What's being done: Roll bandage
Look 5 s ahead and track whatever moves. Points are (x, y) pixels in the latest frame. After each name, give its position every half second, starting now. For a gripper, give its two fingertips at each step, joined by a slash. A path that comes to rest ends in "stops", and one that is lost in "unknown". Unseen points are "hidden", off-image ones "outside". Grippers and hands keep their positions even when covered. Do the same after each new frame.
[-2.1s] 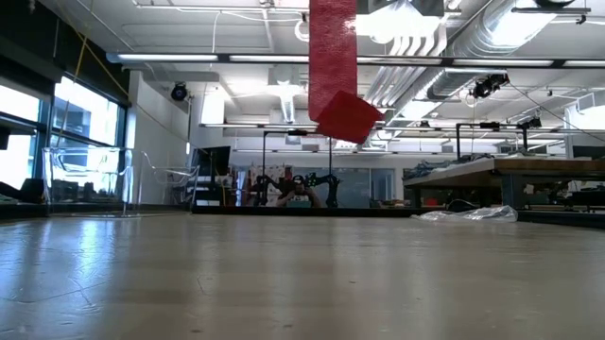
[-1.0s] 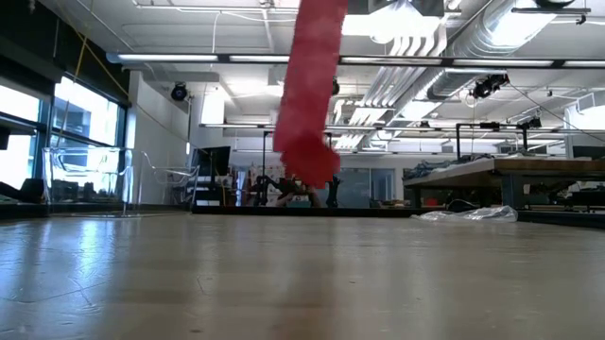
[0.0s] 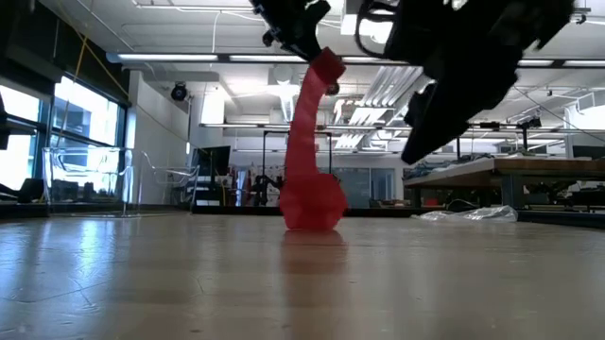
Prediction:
red bandage strip: (310, 159) (297, 144) (296, 139) (298, 143) (304, 151) (397, 147) (325, 168) (293, 97) hidden hidden hidden
left gripper: (313, 63)/(320, 58) (311, 47)/(318, 42) (308, 40)/(315, 34) (299, 50)/(305, 45) (282, 71)/(288, 67) (260, 119)/(268, 116) (265, 126)/(273, 123) outside outside outside outside
right gripper: (403, 159)/(410, 162) (339, 165)/(346, 170) (312, 192)/(321, 196) (320, 192)/(331, 196) (341, 143)/(349, 145) (494, 114)/(501, 118) outside outside outside outside outside

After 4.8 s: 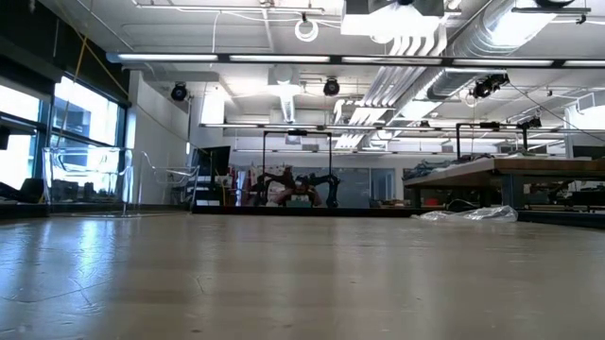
red bandage strip: hidden hidden hidden hidden hidden (308, 43) (307, 36) (295, 10) (288, 6) (308, 10) hidden
right gripper: outside outside outside outside outside (318, 75)/(321, 81) (328, 55)/(331, 62) outside outside outside outside

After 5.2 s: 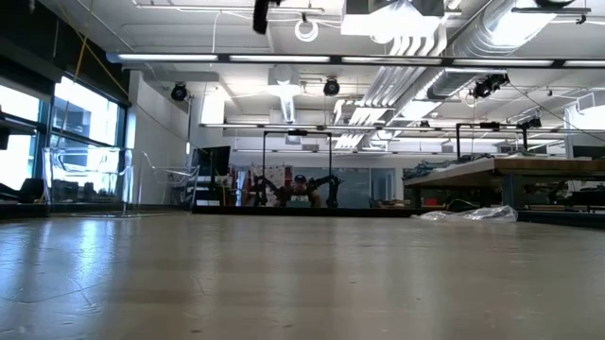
red bandage strip: hidden hidden hidden (524, 58) (522, 80) (541, 49) (544, 35) (548, 22) (388, 9) (282, 5) (332, 7)

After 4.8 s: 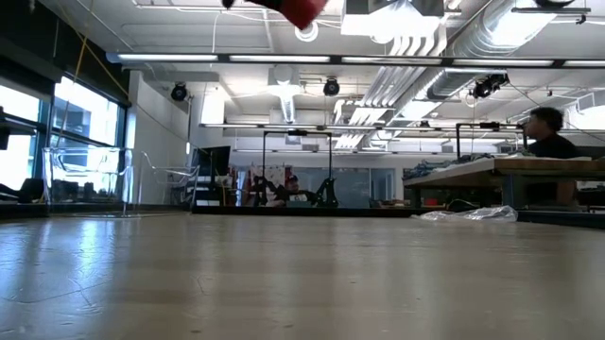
red bandage strip: (303, 9) (375, 4) hidden hidden hidden hidden hidden (364, 40) (309, 59) (303, 74) (305, 73)

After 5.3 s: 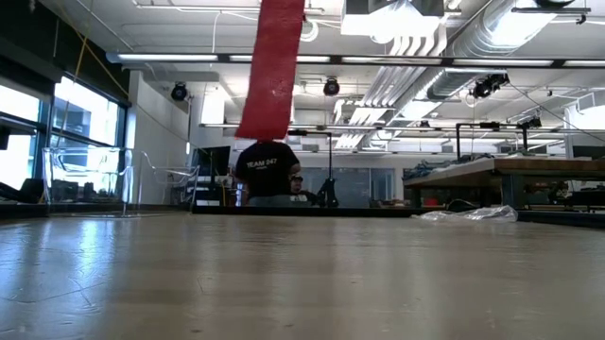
red bandage strip: (273, 68) (302, 56) (319, 49) hidden hidden hidden hidden hidden hidden (406, 16) (375, 36)

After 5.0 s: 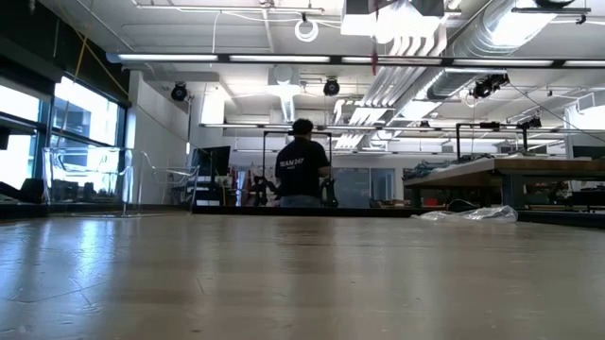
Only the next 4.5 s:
red bandage strip: (375, 36) (399, 31) (413, 31) (389, 26) (385, 18) (397, 19) (374, 13) (375, 11) (368, 12) (385, 54)
right gripper: outside outside outside outside outside outside (352, 9)/(376, 19) (358, 8)/(379, 16) (367, 8)/(390, 14) (378, 8)/(401, 12)

